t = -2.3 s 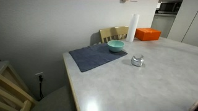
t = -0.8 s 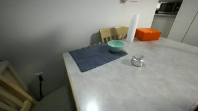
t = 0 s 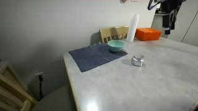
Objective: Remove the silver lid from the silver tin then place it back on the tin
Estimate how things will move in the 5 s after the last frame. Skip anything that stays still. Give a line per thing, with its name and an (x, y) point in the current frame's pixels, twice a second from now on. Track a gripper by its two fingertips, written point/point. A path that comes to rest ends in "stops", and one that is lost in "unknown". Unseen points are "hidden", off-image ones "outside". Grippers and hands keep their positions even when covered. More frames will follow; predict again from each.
gripper: (171, 29)/(168, 34) (161, 31)/(156, 35) (149, 42)/(144, 47) (144, 44)/(139, 48) (140, 51)/(134, 56) (139, 54)/(133, 59) (140, 55)/(133, 60) (143, 55)/(137, 61) (142, 55)/(137, 61) (140, 56)/(137, 62) (138, 56)/(136, 61)

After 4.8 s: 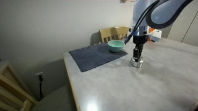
silver lid: (138, 58) (137, 58) (138, 55) (142, 48) (149, 45) (147, 51) (141, 55) (138, 54) stops
gripper: (139, 56)/(136, 61) (138, 56)/(136, 61) (138, 55)/(136, 60) (144, 46)/(140, 49) (152, 43)/(147, 45) (149, 51)/(144, 53) (143, 55)/(138, 57) (142, 54)/(137, 56) (142, 52)/(135, 55) (140, 52)/(133, 55) (138, 50)/(131, 53)

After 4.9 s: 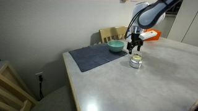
gripper: (138, 51)/(131, 54) (141, 49)/(133, 52) (142, 52)/(135, 55) (142, 53)/(135, 56) (143, 52)/(136, 55) (143, 53)/(137, 56) (142, 54)/(137, 56) (141, 54)/(136, 56) (139, 51)/(134, 54) (142, 49)/(136, 53) (142, 52)/(137, 57)

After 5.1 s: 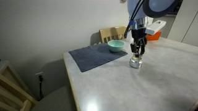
silver lid: (139, 55) (138, 56) (137, 57) (136, 57) (136, 58) (136, 58) (137, 59) (138, 60) (139, 60) (138, 57) (136, 56)
gripper: (142, 52)/(137, 57) (143, 53)/(139, 58) (140, 53)/(137, 58) (137, 55)/(135, 59) (137, 55)/(135, 59) (138, 56)/(135, 60) (140, 56)/(136, 60) (143, 57)/(138, 61) (143, 58)/(139, 62) (140, 54)/(136, 58) (140, 53)/(135, 58)

